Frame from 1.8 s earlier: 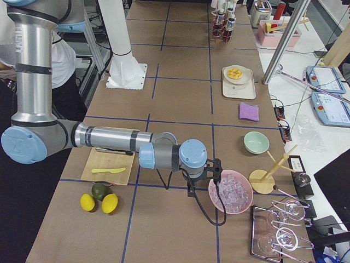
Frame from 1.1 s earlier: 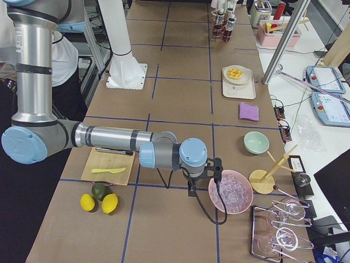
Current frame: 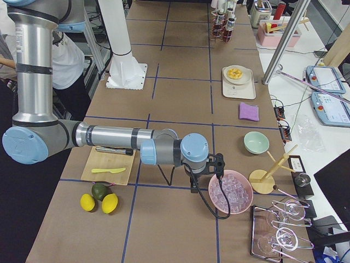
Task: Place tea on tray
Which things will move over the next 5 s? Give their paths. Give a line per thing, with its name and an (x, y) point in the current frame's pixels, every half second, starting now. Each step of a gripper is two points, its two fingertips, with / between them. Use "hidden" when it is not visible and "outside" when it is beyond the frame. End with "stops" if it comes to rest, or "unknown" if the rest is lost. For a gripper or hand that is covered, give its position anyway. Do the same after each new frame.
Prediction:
dark tea bottle with white cap: (218, 24) (218, 24) (218, 24) (218, 24) (218, 24) (218, 24) (218, 24) (218, 24) (218, 21) (219, 17) (217, 12)
robot's left gripper: outside outside outside (214, 0)/(214, 5) (219, 5)/(219, 10) (221, 8)/(221, 13) (221, 9)/(222, 14) (222, 10)/(222, 13) (222, 9)/(222, 11) (222, 6)/(222, 8) (224, 1)/(224, 3)
robot's right gripper: (195, 167)/(195, 187) (196, 166)/(196, 186) (198, 165)/(198, 185) (198, 164)/(198, 184) (198, 164)/(199, 184) (199, 163)/(199, 184) (199, 163)/(199, 183) (200, 162)/(200, 182) (200, 159)/(200, 179) stops

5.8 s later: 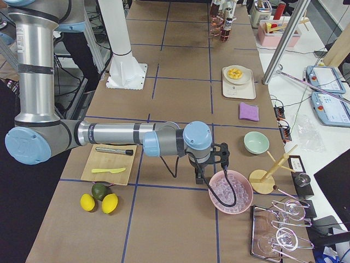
dark tea bottle with white cap: (215, 4) (209, 4) (203, 9) (199, 26) (194, 44) (196, 55) (195, 61) (195, 66) (195, 68) stops
robot's left gripper: outside outside outside (206, 12)/(205, 15) (201, 31)/(200, 33) (200, 43)/(199, 46) (198, 51)/(198, 53) (199, 54)/(198, 56) (198, 53)/(197, 57) (197, 47)/(195, 54) (199, 39)/(198, 45)
robot's right gripper: (200, 159)/(200, 179) (200, 158)/(200, 179) (200, 159)/(200, 179) (200, 159)/(200, 179) (201, 159)/(201, 179) (200, 158)/(201, 178) (200, 159)/(200, 179) (199, 159)/(199, 179) (199, 158)/(199, 178) (200, 157)/(200, 178) (203, 152)/(204, 172)

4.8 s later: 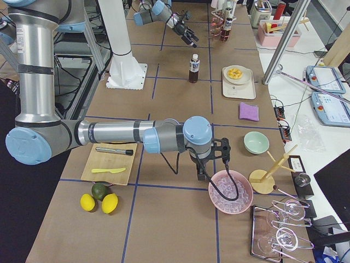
robot's left gripper: (198, 42)/(196, 48) (204, 31)/(203, 36) (203, 24)/(203, 30) (200, 14)/(200, 20) (197, 7)/(196, 14) (195, 6)/(194, 12) (195, 4)/(194, 11) stops
robot's right gripper: (202, 155)/(202, 175) (208, 146)/(211, 165) (222, 127)/(227, 146) (223, 99)/(228, 114) (216, 74)/(219, 87) (206, 57)/(207, 68) (199, 50)/(199, 60) (196, 52)/(195, 61) (195, 54)/(194, 61) (194, 56)/(194, 61) (195, 57)/(194, 60)

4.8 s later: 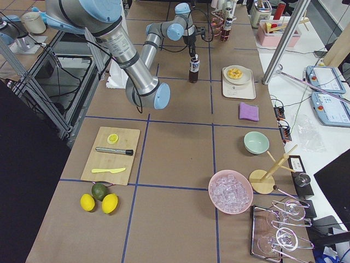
dark tea bottle with white cap: (194, 69) (198, 67) (206, 66) (223, 70) (240, 74) (241, 79) (241, 81) stops
robot's right gripper: (195, 56)/(194, 60) (195, 55)/(195, 57) (206, 51)/(206, 54) (226, 55)/(226, 58) (241, 60)/(241, 63) (243, 65)/(243, 69) (243, 67)/(243, 70) (242, 68)/(243, 71) (242, 65)/(243, 72) (240, 55)/(241, 65) (226, 65)/(229, 76)

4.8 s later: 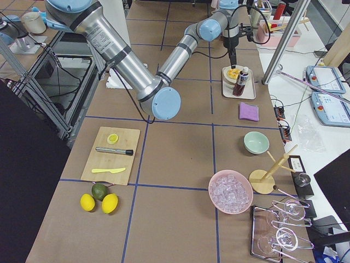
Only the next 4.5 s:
robot's left gripper: (195, 1)/(193, 7) outside/(193, 0) outside stops
robot's right gripper: (230, 59)/(233, 69) (220, 79)/(224, 92) (207, 117)/(213, 132) (192, 147)/(195, 165) (186, 170)/(185, 190) stops

